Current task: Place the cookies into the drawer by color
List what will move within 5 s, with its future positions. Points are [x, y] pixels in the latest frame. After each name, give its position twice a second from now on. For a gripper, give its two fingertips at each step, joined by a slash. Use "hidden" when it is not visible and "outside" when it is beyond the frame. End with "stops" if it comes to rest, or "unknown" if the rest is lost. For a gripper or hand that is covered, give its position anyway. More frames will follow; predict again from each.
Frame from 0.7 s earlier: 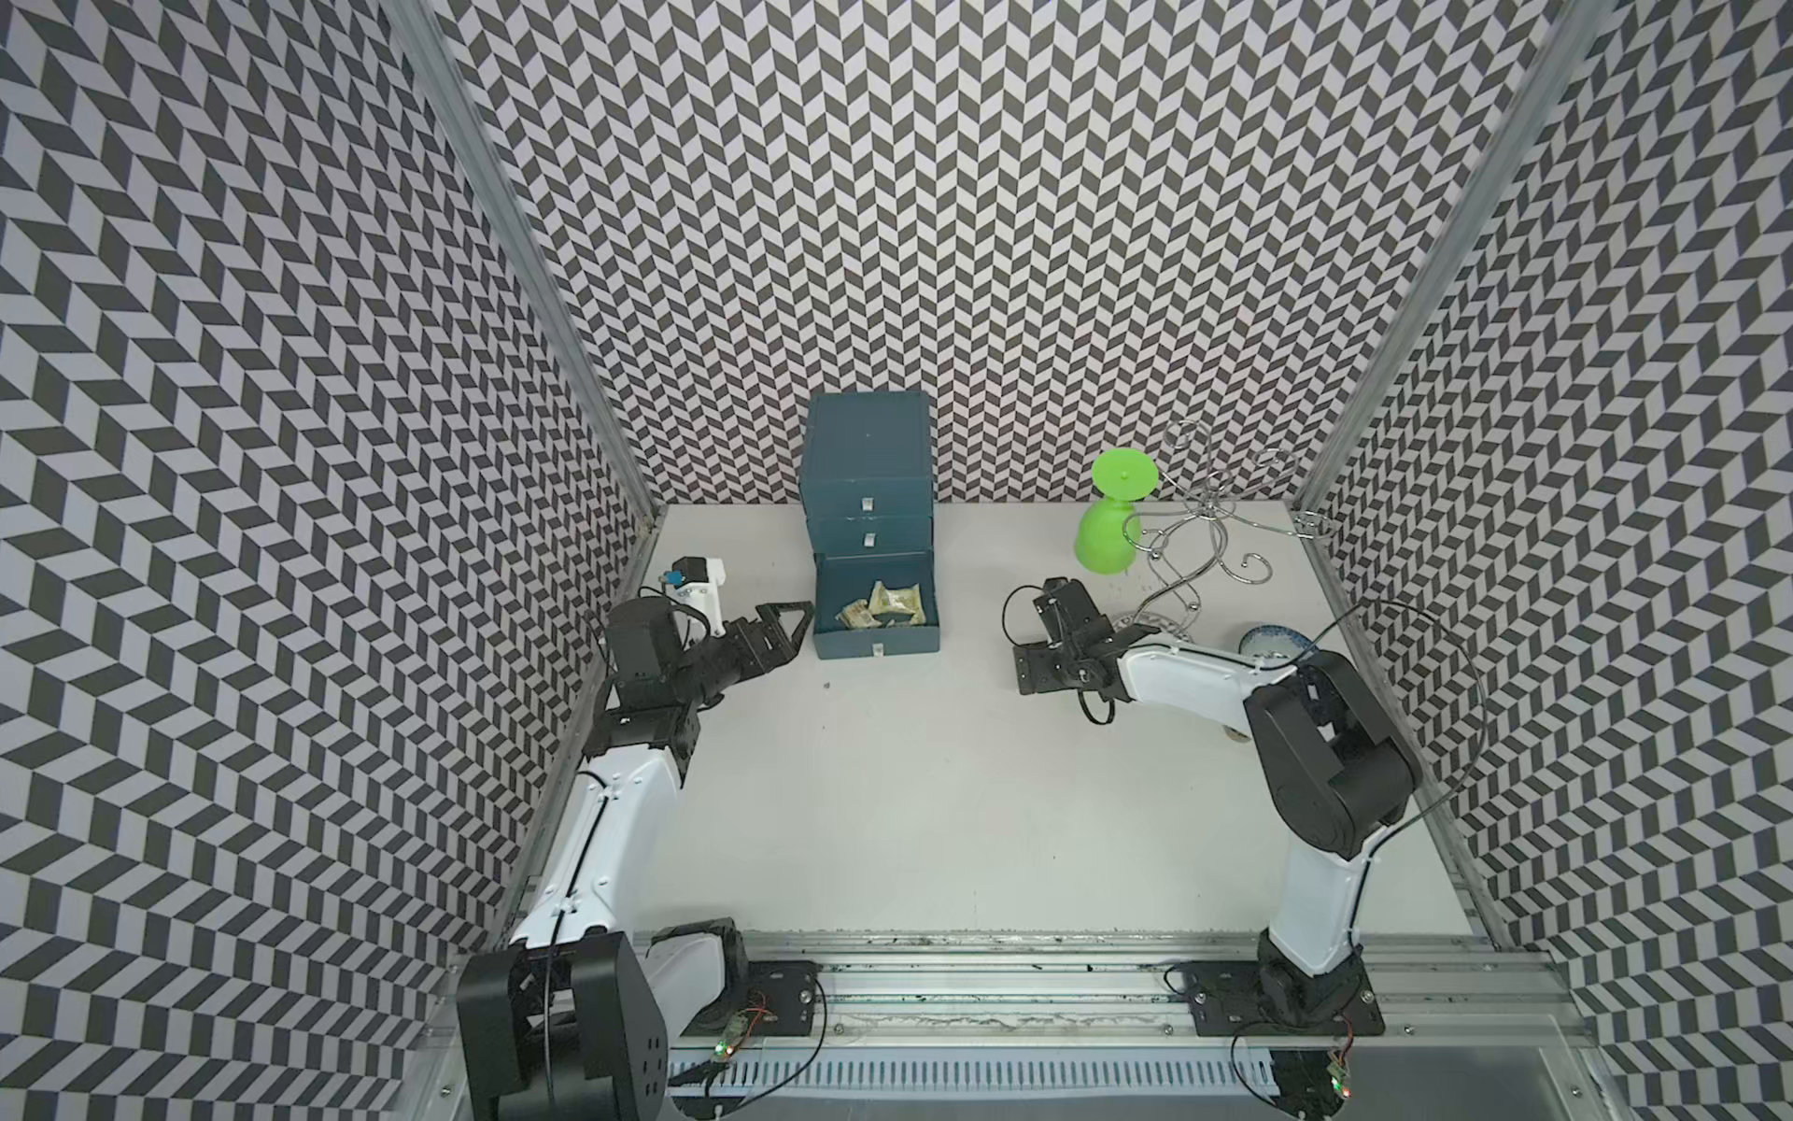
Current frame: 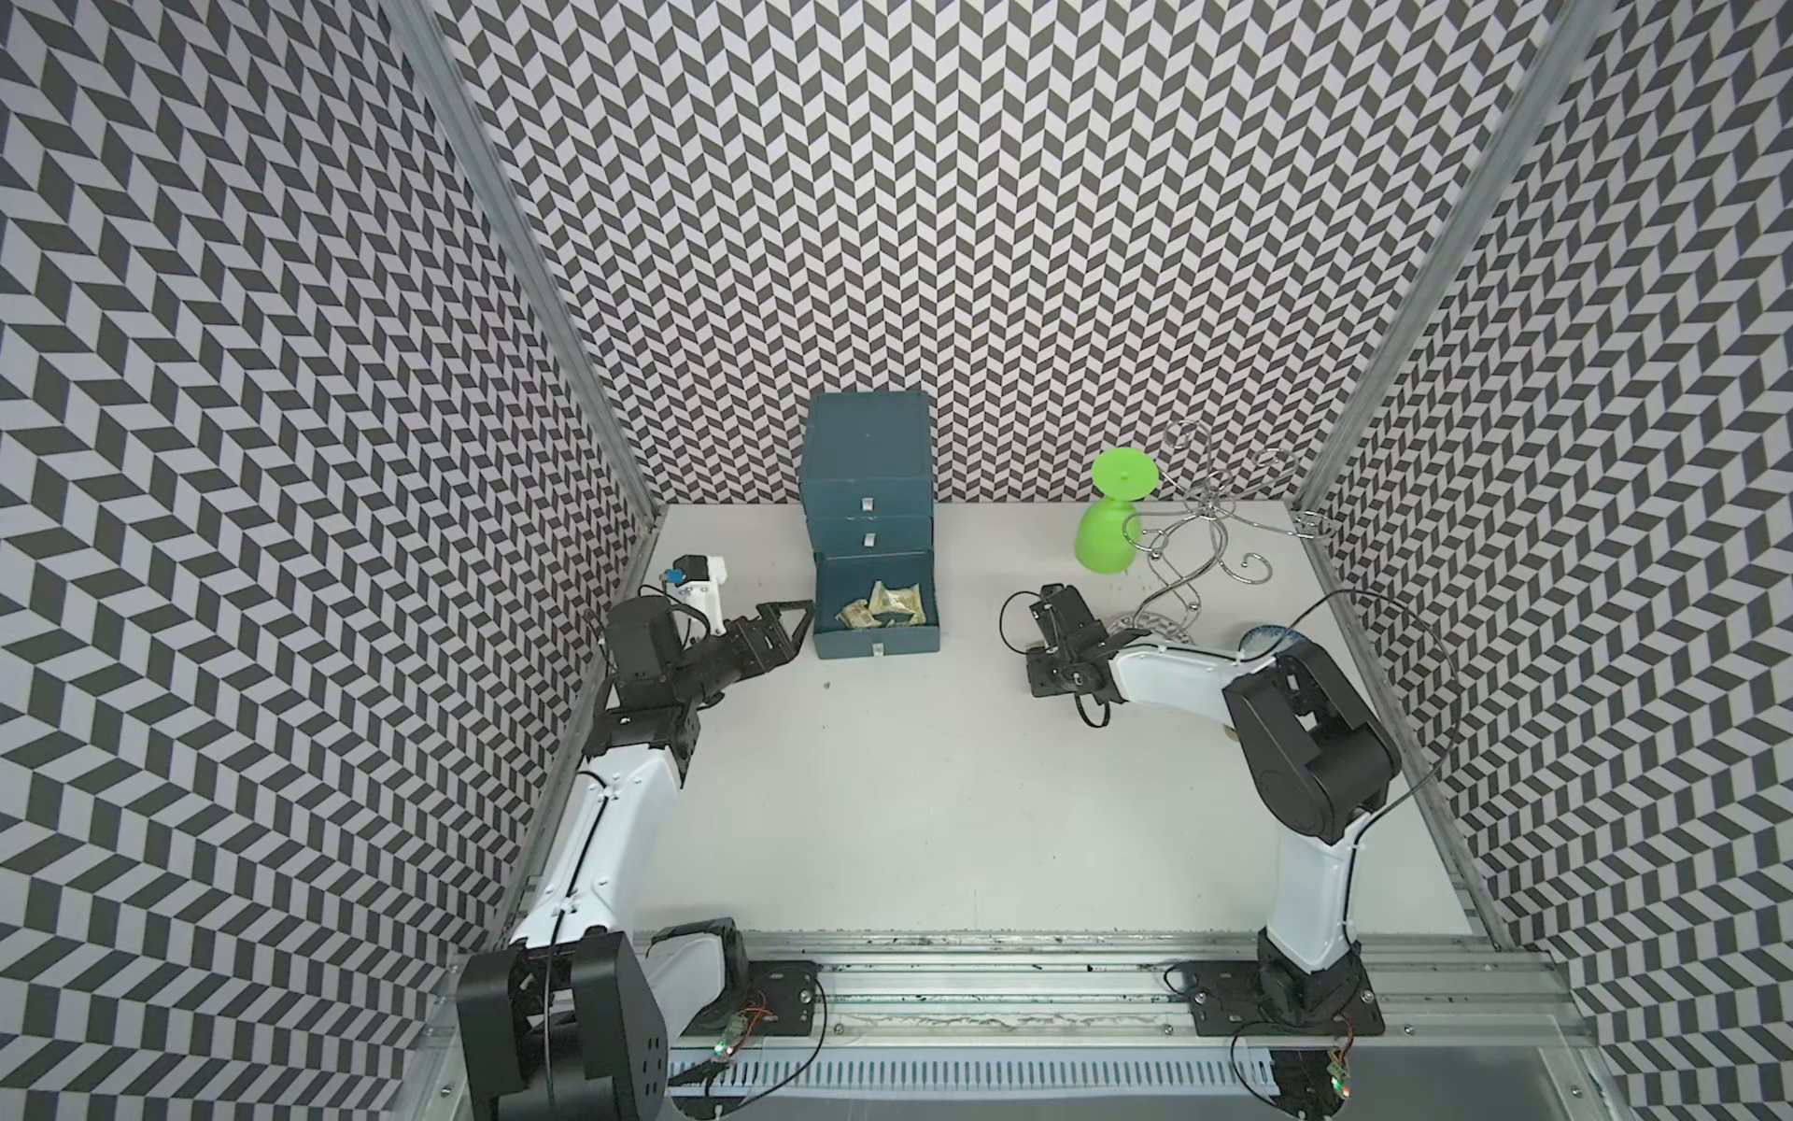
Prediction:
yellow cookie packet: hidden [1003, 614] [980, 608] [937, 597] [894, 586] [893, 597] [893, 603] [892, 603] [879, 590] [872, 562] hidden
teal drawer: [877, 608] [877, 608] [878, 609] [879, 611] [880, 614] [880, 614] [880, 614] [880, 614] [872, 599] [871, 573] [871, 566]
robot's right gripper: [1036, 667]/[1066, 663] [1032, 663]/[1054, 659] [947, 587]/[970, 583] [898, 580]/[919, 577] [883, 593]/[907, 590] [888, 585]/[920, 581] [914, 621]/[917, 621] [901, 674]/[904, 673] [869, 643]/[871, 643] [865, 584]/[868, 585] [867, 543]/[869, 543]

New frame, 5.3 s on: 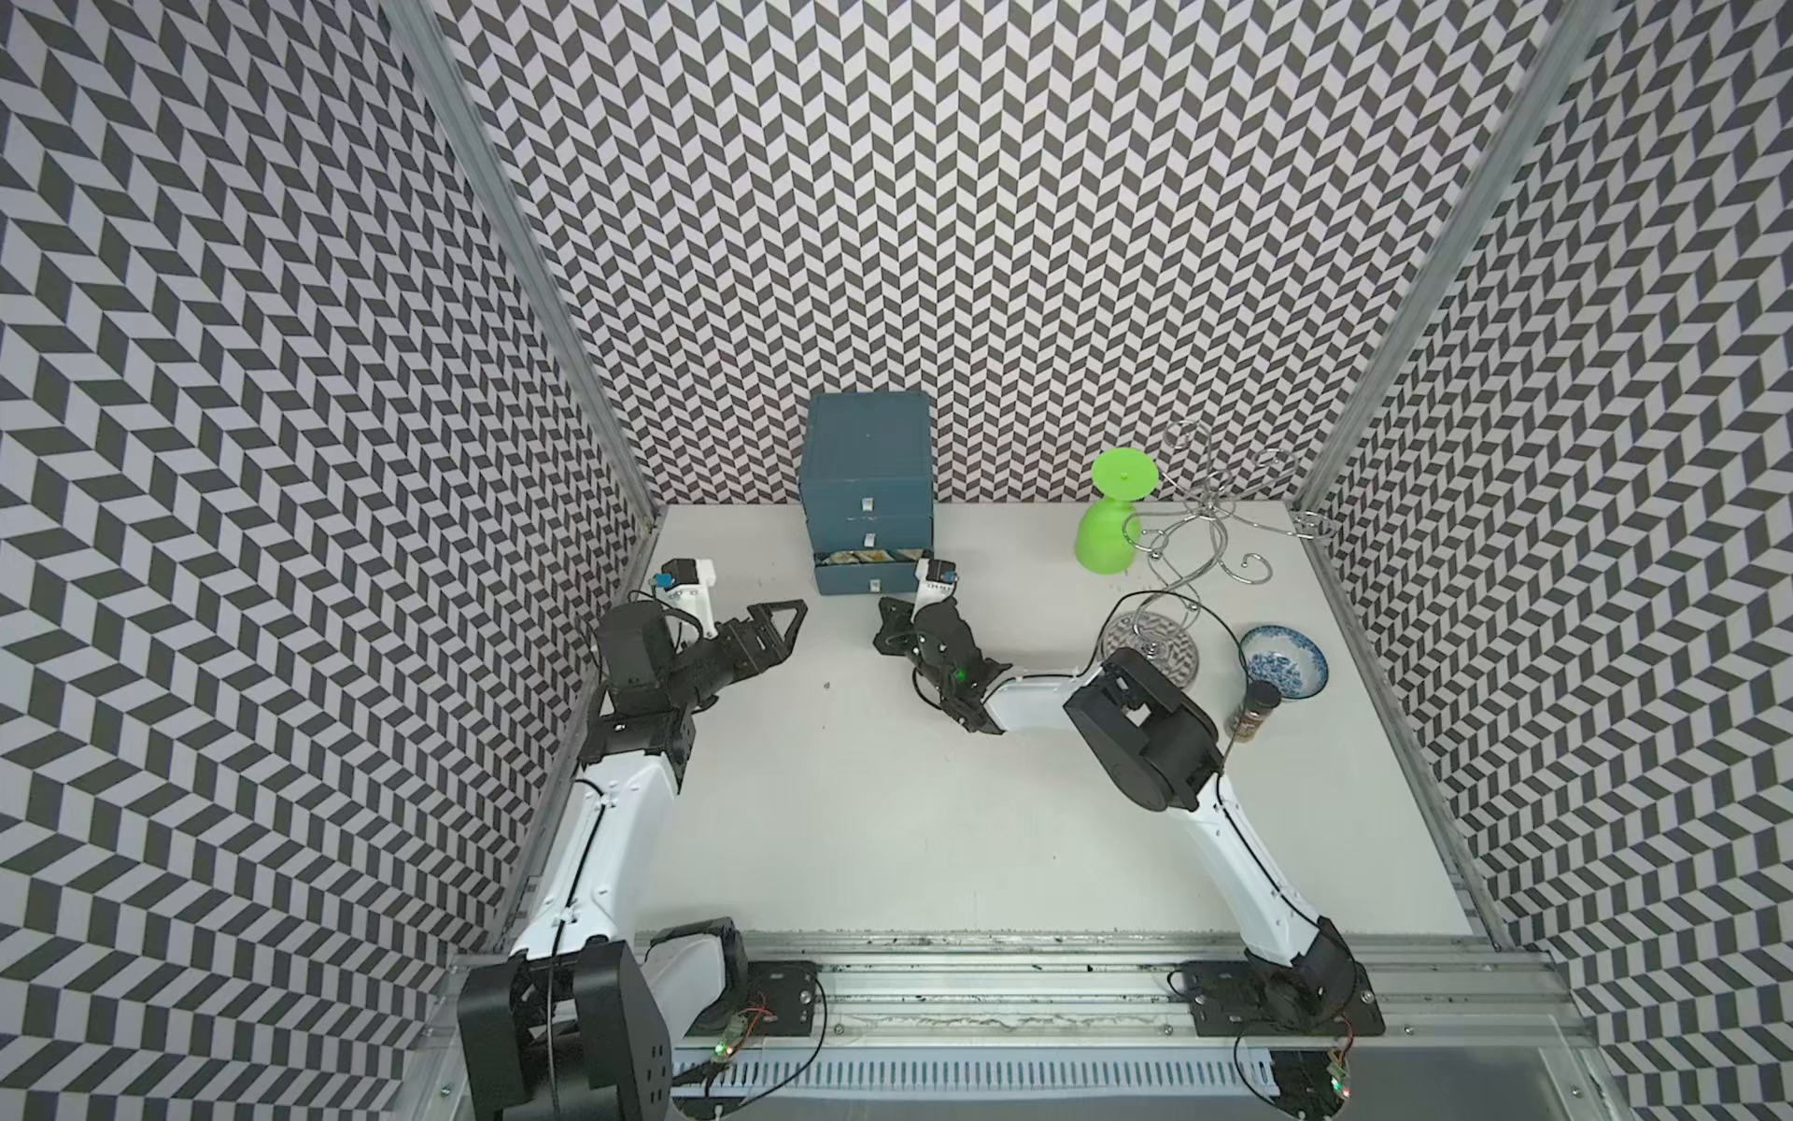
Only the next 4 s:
robot's left gripper: [758, 624]/[803, 605] [756, 624]/[801, 604] [751, 625]/[795, 605] [735, 609]/[792, 593] [737, 670]/[811, 658] [684, 686]/[756, 669] [704, 651]/[773, 643] [727, 641]/[794, 641] [726, 639]/[794, 639]
robot's right gripper: [883, 595]/[885, 595] [875, 575]/[877, 576] [874, 569]/[876, 571] [942, 647]/[968, 642] [1189, 687]/[1267, 707] [1218, 647]/[1293, 678] [1232, 630]/[1301, 656] [1214, 655]/[1289, 672] [1202, 625]/[1277, 638]

